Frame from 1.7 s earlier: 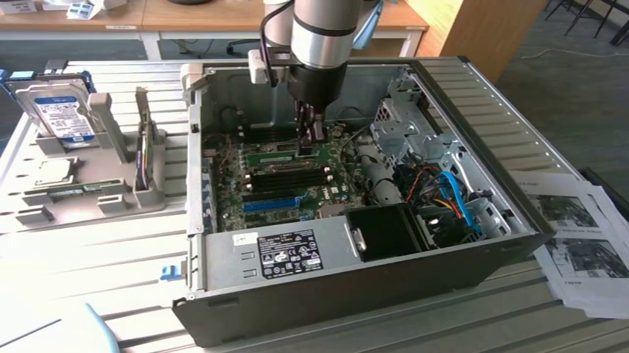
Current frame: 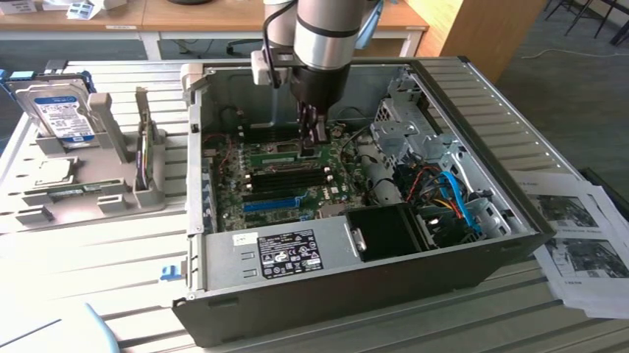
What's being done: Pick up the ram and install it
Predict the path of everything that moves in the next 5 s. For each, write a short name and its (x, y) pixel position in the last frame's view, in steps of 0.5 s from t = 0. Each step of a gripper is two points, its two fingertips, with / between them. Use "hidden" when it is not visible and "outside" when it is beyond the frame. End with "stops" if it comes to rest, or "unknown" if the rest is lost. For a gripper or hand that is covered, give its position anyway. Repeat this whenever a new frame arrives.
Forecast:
green RAM stick: (289, 158) (290, 159) (290, 159) (290, 160) (293, 161) (295, 161) (295, 162) (295, 163) (294, 167) stops
black robot gripper: (308, 156)/(307, 153) (308, 157)/(307, 154) (309, 158)/(308, 155) (309, 159)/(308, 156) (312, 159)/(311, 156) (313, 159)/(312, 156) (313, 160)/(312, 157) (313, 161)/(312, 158) (311, 165)/(310, 162) stops

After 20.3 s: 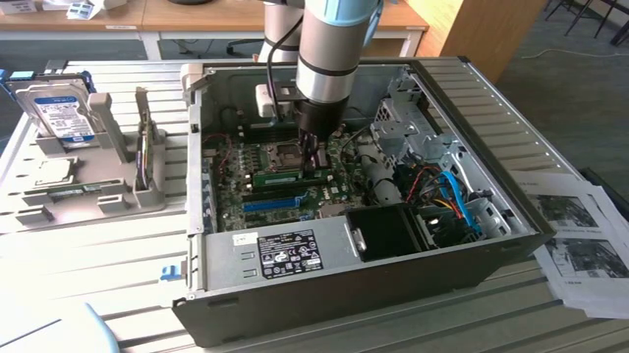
black robot gripper: (309, 177)/(308, 175) (309, 177)/(308, 173) (309, 177)/(308, 172) (309, 177)/(308, 170) (310, 177)/(309, 169) (310, 174)/(309, 167) (311, 172)/(309, 164) (311, 169)/(310, 161) (312, 166)/(310, 158) (312, 163)/(311, 155) (312, 159)/(311, 152)

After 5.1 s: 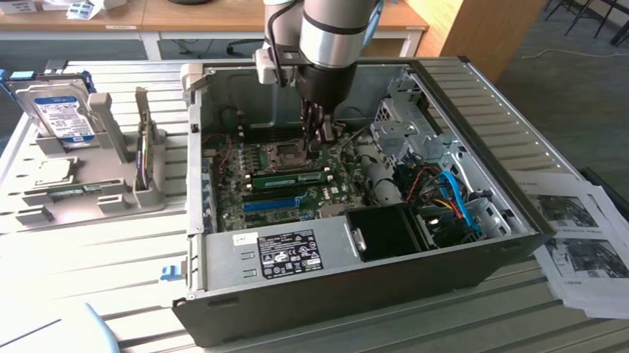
black robot gripper: (313, 159)/(312, 151) (313, 155)/(312, 147) (314, 151)/(312, 143) (315, 148)/(313, 140) (316, 145)/(314, 137) (316, 142)/(314, 134) stops

